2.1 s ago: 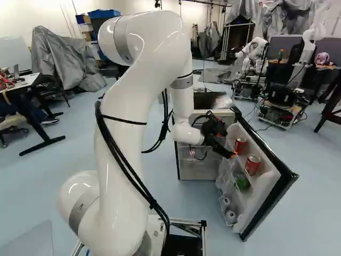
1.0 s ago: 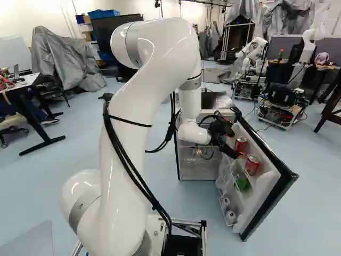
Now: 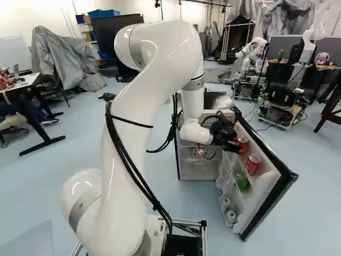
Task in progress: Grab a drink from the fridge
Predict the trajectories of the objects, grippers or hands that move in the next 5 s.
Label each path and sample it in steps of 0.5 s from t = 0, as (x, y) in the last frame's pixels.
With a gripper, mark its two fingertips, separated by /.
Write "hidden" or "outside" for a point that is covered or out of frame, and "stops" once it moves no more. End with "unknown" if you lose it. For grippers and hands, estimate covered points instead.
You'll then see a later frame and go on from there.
red soda can: (241, 146) (241, 146) (241, 144) (239, 142) (238, 140) (234, 138) (225, 133) (214, 129) (203, 125) (193, 121) (192, 117)
robot gripper: (244, 149)/(238, 141) (244, 149)/(238, 141) (243, 148)/(237, 140) (242, 146)/(235, 137) (241, 145)/(234, 135) (238, 142)/(231, 133) (230, 138)/(222, 130) (220, 132)/(210, 126) (209, 126)/(198, 122) (199, 121)/(188, 120) (198, 117)/(186, 116)

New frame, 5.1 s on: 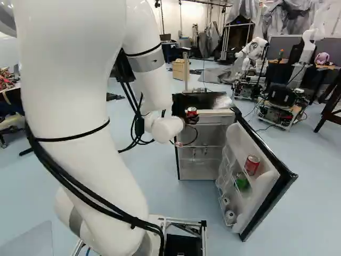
red soda can: (192, 116) (191, 112) (190, 110) (190, 108) (191, 106) (192, 105) stops
robot gripper: (198, 116)/(186, 115) (197, 113)/(186, 112) (197, 110)/(185, 109) (196, 108)/(185, 107) (198, 106)/(186, 105) (199, 104)/(187, 104) (199, 103)/(188, 102) (200, 102)/(188, 102) (201, 103)/(187, 102) (209, 103)/(181, 102) (210, 104)/(179, 103)

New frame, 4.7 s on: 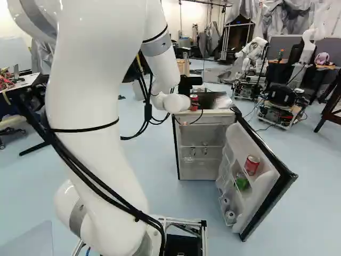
robot gripper: (210, 103)/(180, 102) (210, 104)/(178, 103) (213, 105)/(180, 104) (221, 106)/(187, 104) (231, 108)/(195, 104) (242, 112)/(207, 106) (255, 117)/(220, 107) (267, 118)/(233, 106) (275, 121)/(243, 107) (282, 126)/(252, 109) (287, 131)/(258, 112)

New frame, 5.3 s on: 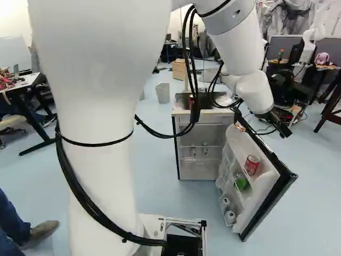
black mini fridge door: (251, 175) (251, 175) (251, 175) (251, 175) (251, 175) (251, 175) (249, 176) (243, 176) (236, 176) (228, 175) (223, 172)
robot gripper: (288, 133)/(260, 113) (291, 140)/(264, 118) (302, 148)/(273, 123) (294, 155)/(269, 129) (289, 160)/(263, 133) (287, 161)/(262, 134) (285, 162)/(260, 135) (281, 164)/(256, 136) (275, 166)/(250, 138) (267, 167)/(243, 139) (257, 166)/(234, 139)

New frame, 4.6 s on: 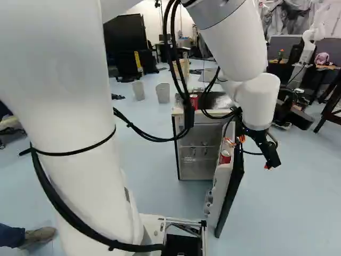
black mini fridge door: (226, 175) (222, 171) (217, 168) (213, 164) (211, 161) (210, 159) stops
robot gripper: (266, 167)/(241, 139) (255, 166)/(232, 139) (245, 165)/(222, 138) (235, 163)/(213, 138) (228, 162)/(205, 138) (228, 162)/(203, 141) (237, 165)/(206, 148) (239, 163)/(206, 153) (236, 156)/(204, 155) (232, 150)/(201, 156) (226, 144)/(198, 152)

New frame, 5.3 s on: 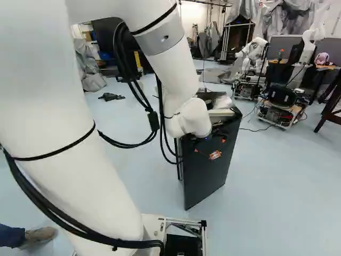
black mini fridge door: (209, 157) (208, 155) (207, 153) (206, 151) (206, 149) (206, 147) stops
robot gripper: (224, 141)/(196, 150) (221, 136)/(195, 146) (218, 131)/(194, 142) (215, 127)/(192, 138) (212, 125)/(189, 134) (209, 124)/(186, 132) (207, 123)/(185, 131) (207, 123)/(184, 131) (207, 124)/(184, 130) stops

